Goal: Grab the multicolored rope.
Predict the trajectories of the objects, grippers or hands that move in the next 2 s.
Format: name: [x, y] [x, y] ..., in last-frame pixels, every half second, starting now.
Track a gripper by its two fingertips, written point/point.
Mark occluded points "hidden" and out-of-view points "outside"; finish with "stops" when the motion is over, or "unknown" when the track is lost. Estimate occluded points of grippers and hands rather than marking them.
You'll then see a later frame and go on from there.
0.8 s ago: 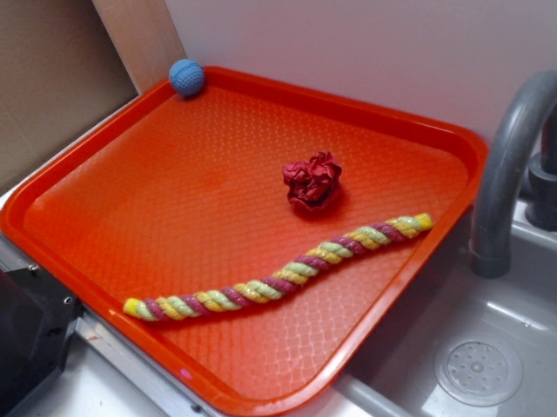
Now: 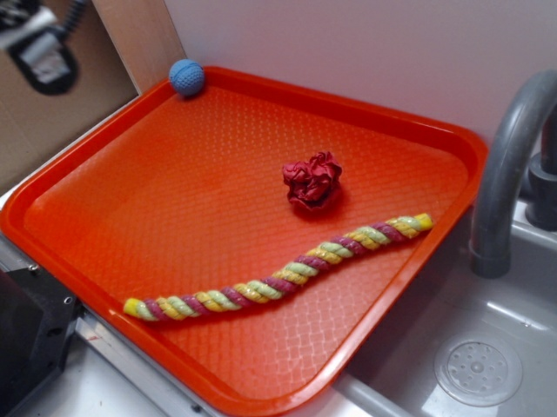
black robot gripper: [57, 92]/[19, 7] [201, 209]/[175, 111] [240, 323]/[236, 223] [248, 361]/[253, 266] [247, 347]/[253, 275]

